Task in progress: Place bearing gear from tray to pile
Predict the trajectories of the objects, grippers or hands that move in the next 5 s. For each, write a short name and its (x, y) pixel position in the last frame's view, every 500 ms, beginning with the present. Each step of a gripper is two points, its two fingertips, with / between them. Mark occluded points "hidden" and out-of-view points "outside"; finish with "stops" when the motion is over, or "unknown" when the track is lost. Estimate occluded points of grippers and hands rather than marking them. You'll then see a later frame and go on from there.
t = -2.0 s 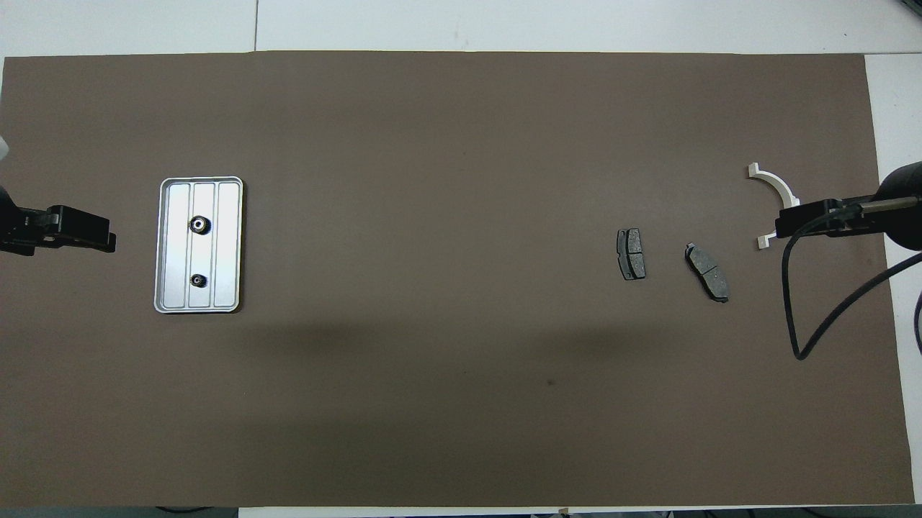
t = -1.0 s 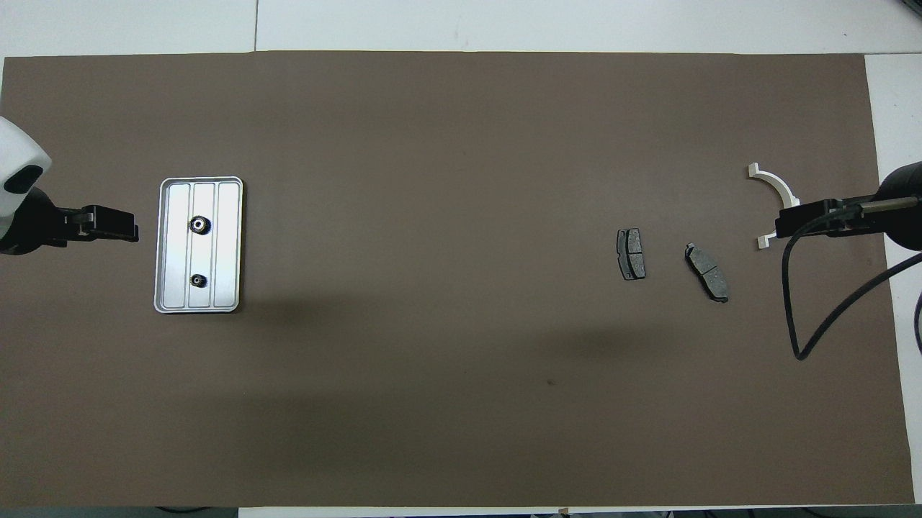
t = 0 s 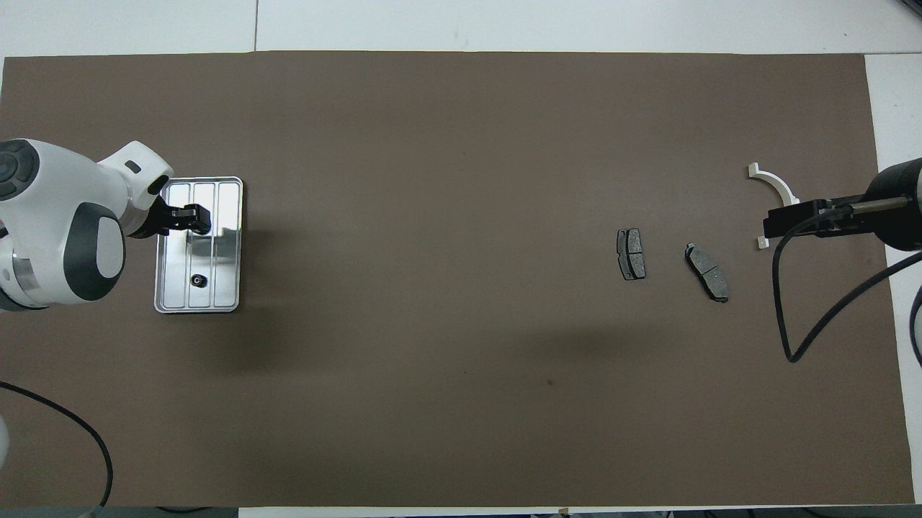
larger black bearing gear: (199, 224) (199, 224) (199, 224) (204, 222) (230, 207) hidden hidden hidden (422, 236) stops
robot's left gripper: (203, 224)/(165, 227) (208, 218)/(172, 222) (209, 219)/(178, 222) (206, 218)/(188, 221) (263, 195)/(244, 200) (395, 216)/(377, 224) (426, 230)/(410, 239) (431, 224)/(409, 237) (344, 200)/(295, 220) (237, 224)/(188, 228) (214, 263)/(172, 263)
robot's right gripper: (848, 223)/(770, 228) (842, 222)/(765, 228) (843, 222)/(765, 228) (842, 222)/(765, 228) (842, 222)/(764, 228) (841, 222)/(763, 228) (841, 222)/(763, 228) (841, 222)/(763, 228) (836, 223)/(758, 229) (696, 245)/(622, 230) (539, 260)/(480, 235)

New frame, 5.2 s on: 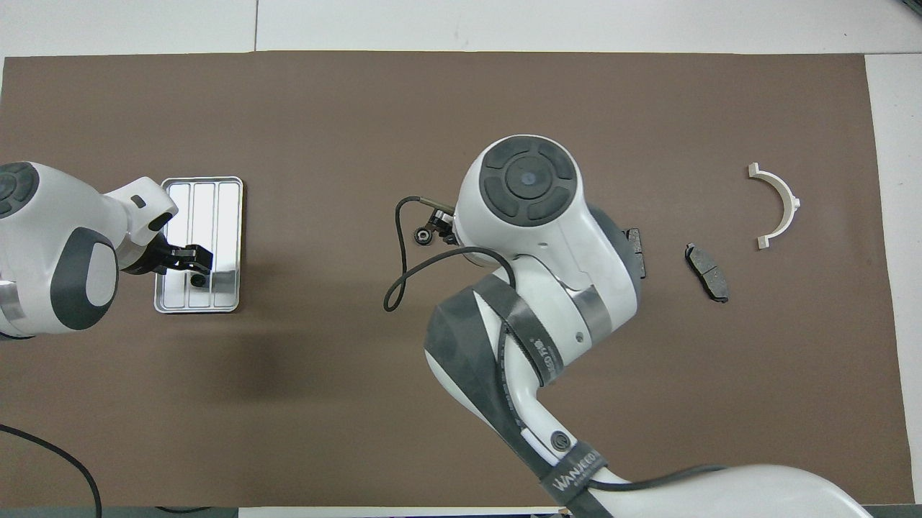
smaller black bearing gear: (199, 281) (199, 281) (199, 281) (199, 281) (199, 281) (199, 281) (195, 272) (188, 256) (209, 239) hidden hidden
robot's left gripper: (206, 266)/(164, 267) (206, 264)/(174, 266) (210, 273)/(180, 277) (209, 275)/(182, 279) (208, 274)/(182, 277) (209, 276)/(183, 279) (203, 277)/(190, 278) (195, 251)/(182, 254) (215, 234)/(202, 238) (315, 220)/(302, 226) (405, 220)/(394, 227)
robot's right gripper: (508, 261)/(453, 235) (454, 249)/(407, 225) (452, 247)/(407, 226) (446, 256)/(403, 237) (443, 249)/(399, 230) (442, 250)/(399, 230) (437, 243)/(410, 230) (435, 240)/(416, 231) (482, 223)/(460, 216) (652, 150)/(623, 152) (703, 149)/(679, 153)

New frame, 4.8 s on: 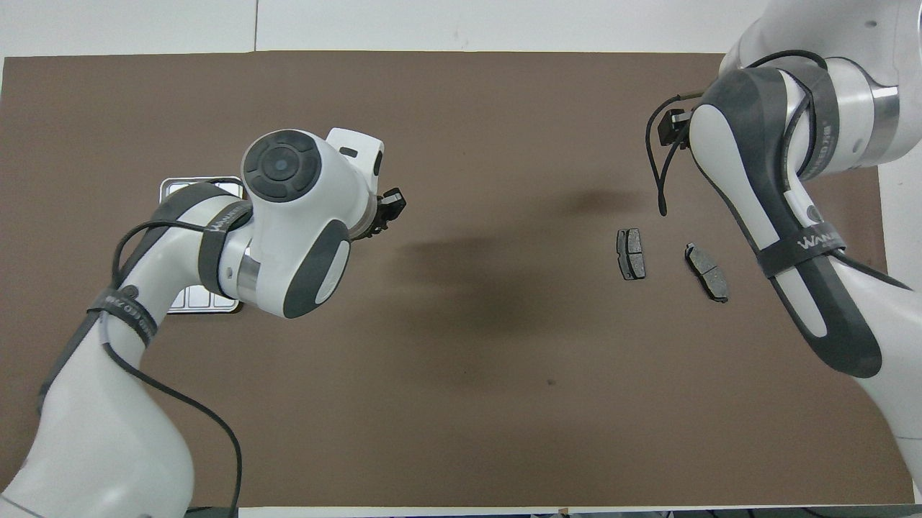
robot's left gripper: (378, 222)/(366, 228) (410, 213)/(399, 220) (424, 213)/(414, 220) (429, 218)/(418, 225) (432, 214)/(407, 230) (317, 163)/(264, 192) (156, 203)/(84, 228) (118, 228)/(45, 250) (121, 241)/(47, 259) stops
robot's right gripper: (706, 140)/(679, 144) (691, 161)/(669, 166) (705, 160)/(684, 165) (707, 160)/(687, 165) (709, 157)/(673, 166) (674, 167)/(621, 173) (553, 219)/(498, 207) (467, 257)/(419, 235) (449, 240)/(405, 218) (448, 236)/(405, 214) (445, 233)/(411, 215)

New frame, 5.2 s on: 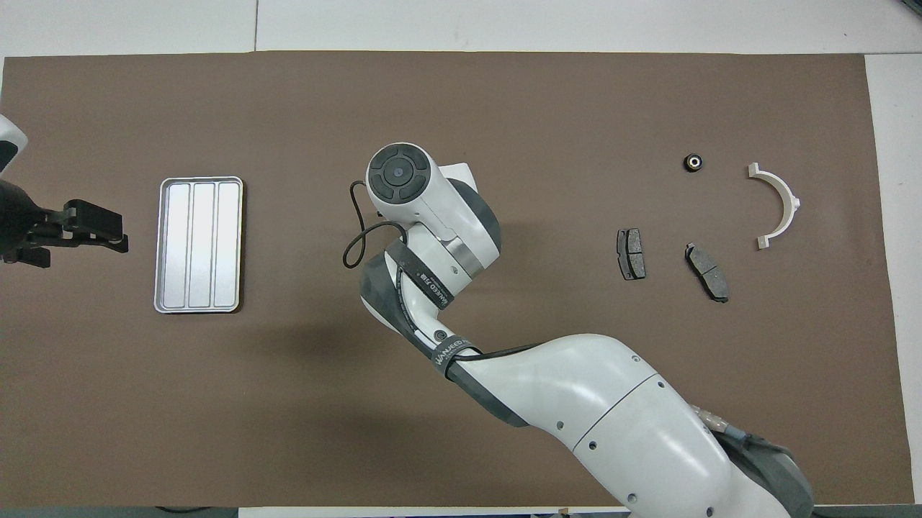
robot's right gripper: (439, 228)/(416, 217) (436, 226)/(425, 220) (533, 173)/(519, 171) (633, 141)/(620, 142) (632, 155)/(620, 157) (639, 155)/(614, 157) (678, 137)/(622, 143) (717, 141)/(656, 146) (840, 159)/(761, 168) (895, 230)/(806, 237) (889, 240)/(803, 244)

